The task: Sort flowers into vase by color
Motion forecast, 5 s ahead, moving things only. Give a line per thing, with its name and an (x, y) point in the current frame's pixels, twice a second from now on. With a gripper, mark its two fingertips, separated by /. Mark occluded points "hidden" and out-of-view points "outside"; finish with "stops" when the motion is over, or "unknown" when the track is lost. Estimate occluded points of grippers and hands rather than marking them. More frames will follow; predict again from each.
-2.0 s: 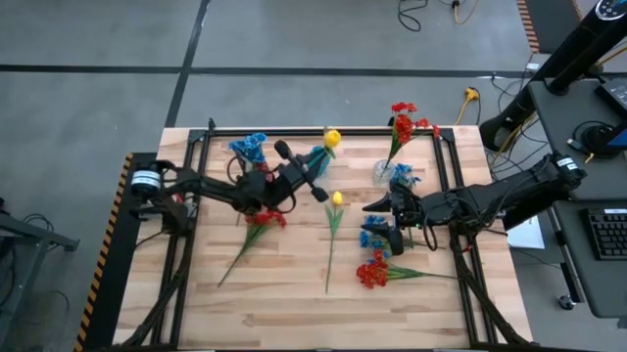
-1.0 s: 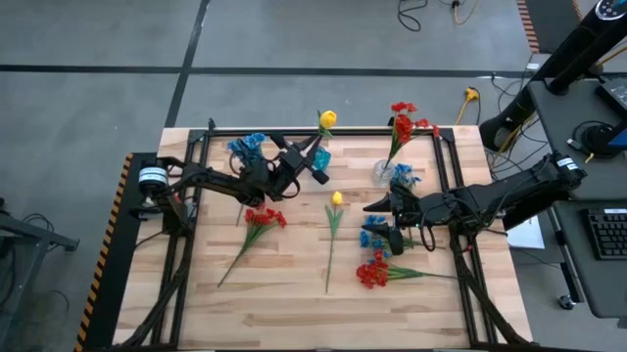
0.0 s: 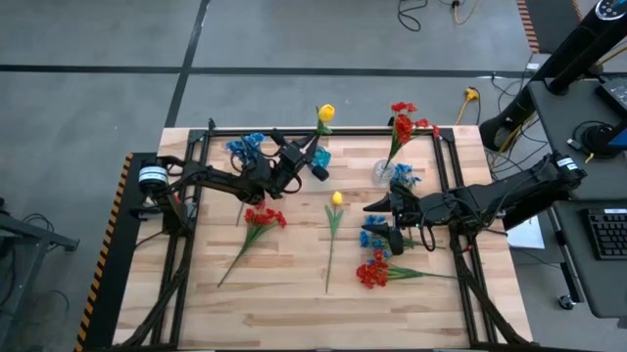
yellow tulip: (322, 127) (322, 127) (323, 128) (322, 125) (321, 124) (323, 139) (324, 143) stops
robot's left gripper: (321, 130)/(321, 130) (321, 130)/(321, 130) (322, 131)/(322, 131) (320, 127)/(320, 128) (319, 127)/(322, 129) (320, 130)/(326, 136) (316, 137)/(326, 145) (316, 162)/(326, 172) (323, 209)/(330, 221) (314, 228)/(318, 241) (306, 248)/(306, 262)

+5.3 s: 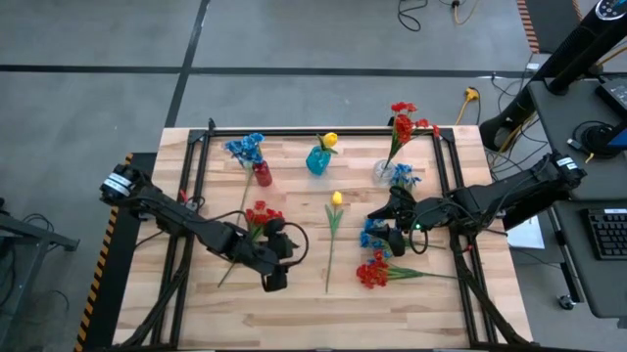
robot's left gripper: (299, 248)/(300, 261) (289, 253)/(290, 265) (278, 257)/(279, 269) (262, 263)/(264, 274) (254, 260)/(257, 271) (246, 261)/(250, 272) (238, 263)/(243, 273) (241, 254)/(245, 265) (238, 252)/(240, 264) (241, 253)/(244, 265) (243, 249)/(247, 260)
robot's right gripper: (365, 230)/(367, 217) (365, 230)/(367, 217) (365, 230)/(367, 217) (365, 230)/(367, 217) (365, 230)/(367, 217) (366, 230)/(368, 217) (366, 230)/(368, 217) (366, 230)/(368, 217) (354, 234)/(360, 224) (377, 241)/(386, 231) (399, 248)/(408, 236)

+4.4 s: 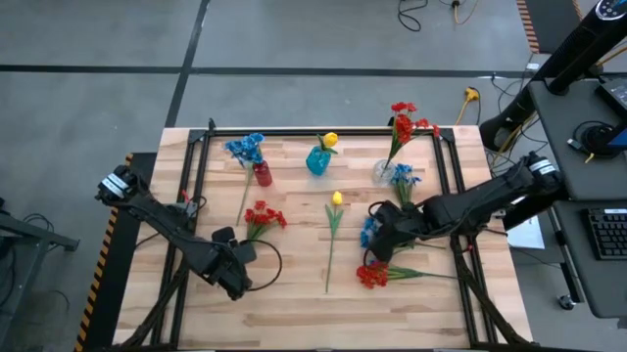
red flower bunch: (256, 232) (256, 232) (256, 232) (262, 237) (268, 243) (289, 259) (298, 251) (309, 249) (320, 253) (322, 253) (327, 250)
robot's left gripper: (240, 254)/(243, 265) (244, 250)/(248, 261) (241, 245)/(245, 253) (241, 251)/(241, 252) (243, 255)/(243, 255) (272, 259)/(272, 259) (289, 253)/(289, 253) (301, 253)/(301, 253) (310, 254)/(310, 255) (310, 253)/(311, 254) (306, 243)/(309, 253)
robot's right gripper: (374, 240)/(383, 230) (396, 252)/(404, 240) (395, 242)/(404, 231) (394, 243)/(403, 232) (392, 240)/(400, 228) (360, 242)/(365, 227) (338, 251)/(341, 233) (311, 259)/(313, 241) (303, 266)/(303, 249) (303, 258)/(303, 256) (305, 254)/(305, 253)

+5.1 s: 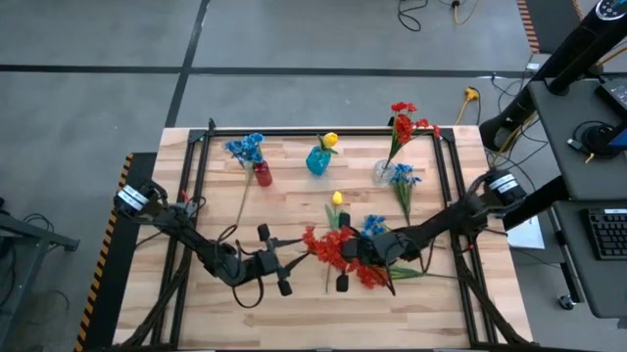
red flower bunch: (328, 249) (363, 205) (390, 158) (393, 146) (403, 142) (404, 138) (400, 134) (398, 137) (397, 141) (395, 144) (397, 147)
robot's left gripper: (304, 241)/(309, 253) (300, 241)/(304, 255) (291, 247)/(292, 262) (285, 241)/(287, 255) (284, 240)/(285, 254) (284, 239)/(285, 253) (284, 239)/(285, 253) (283, 239)/(285, 253) (283, 239)/(285, 253) (276, 237)/(279, 250) (260, 239)/(264, 251)
robot's right gripper: (308, 250)/(308, 249) (350, 199)/(350, 199) (376, 154)/(377, 154) (376, 152)/(376, 152) (395, 140)/(395, 140) (392, 136)/(392, 136) (391, 137)/(391, 137) (388, 140)/(394, 137) (387, 144)/(397, 139) (389, 154)/(402, 148) (392, 163)/(404, 157)

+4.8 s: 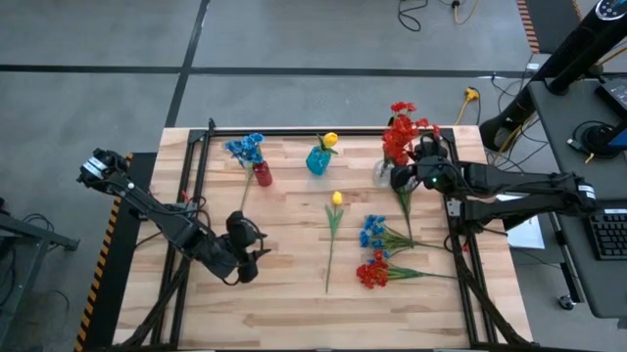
red flower bunch: (396, 147) (400, 149) (404, 151) (407, 151) (408, 149) (408, 149) (408, 149) (408, 149) (408, 149) (409, 152) (409, 157)
yellow tulip: (247, 179) (247, 179) (247, 179) (247, 179) (247, 179) (247, 179) (247, 179) (247, 184) (244, 204) (247, 228) (256, 249)
robot's left gripper: (267, 238)/(270, 250) (251, 235)/(256, 245) (245, 218)/(253, 226) (240, 214)/(248, 221) (239, 208)/(247, 213) (236, 209)/(244, 213) (239, 213)/(240, 213) (234, 221)/(234, 221) (219, 245)/(219, 245) (211, 257)/(211, 257) (232, 253)/(232, 253)
robot's right gripper: (392, 157)/(405, 152) (396, 171)/(407, 167) (408, 169)/(420, 165) (408, 165)/(421, 160) (403, 161)/(415, 156) (400, 162)/(411, 157) (401, 163)/(413, 158) (402, 163)/(413, 157) (403, 163)/(414, 155) (410, 160)/(420, 153) (414, 159)/(424, 151)

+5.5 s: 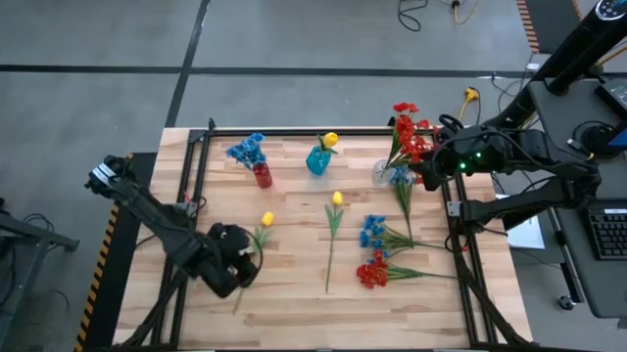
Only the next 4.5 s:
yellow tulip: (257, 249) (257, 249) (257, 249) (261, 247) (270, 241) (289, 248) (293, 261) (299, 263) (304, 259) (304, 252)
robot's left gripper: (250, 246)/(255, 252) (250, 247)/(259, 255) (248, 256)/(256, 264) (252, 260)/(252, 260) (258, 255)/(258, 255) (281, 256)/(281, 256) (288, 264)/(288, 264) (300, 261)/(300, 261) (309, 255)/(309, 255) (309, 253)/(309, 253)
robot's right gripper: (408, 165)/(417, 157) (407, 169)/(416, 161) (405, 170)/(413, 161) (402, 177)/(410, 168) (403, 181)/(410, 171) (387, 207)/(390, 191) (352, 240)/(355, 221) (314, 265)/(316, 244) (305, 262)/(306, 241) (303, 251)/(304, 240)

